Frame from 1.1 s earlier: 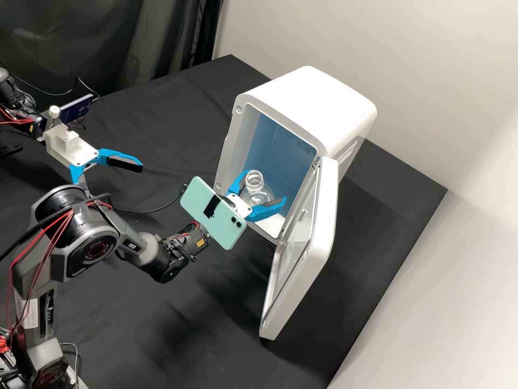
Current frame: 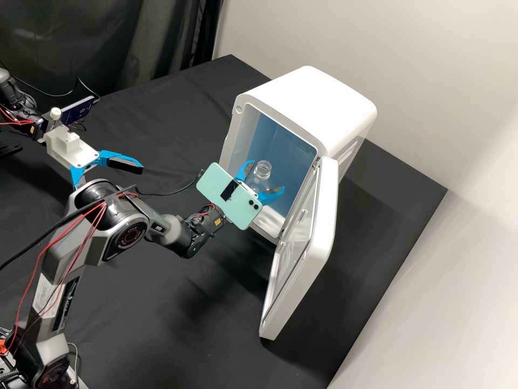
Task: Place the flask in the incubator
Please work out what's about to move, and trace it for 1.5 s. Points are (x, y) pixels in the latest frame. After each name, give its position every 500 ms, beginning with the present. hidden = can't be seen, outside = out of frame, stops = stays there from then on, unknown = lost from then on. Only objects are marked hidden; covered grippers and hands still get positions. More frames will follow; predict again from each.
clear flask: (258, 184) (262, 190) (266, 190) (272, 184)
robot's right gripper: (266, 193) (269, 201) (273, 202) (281, 197)

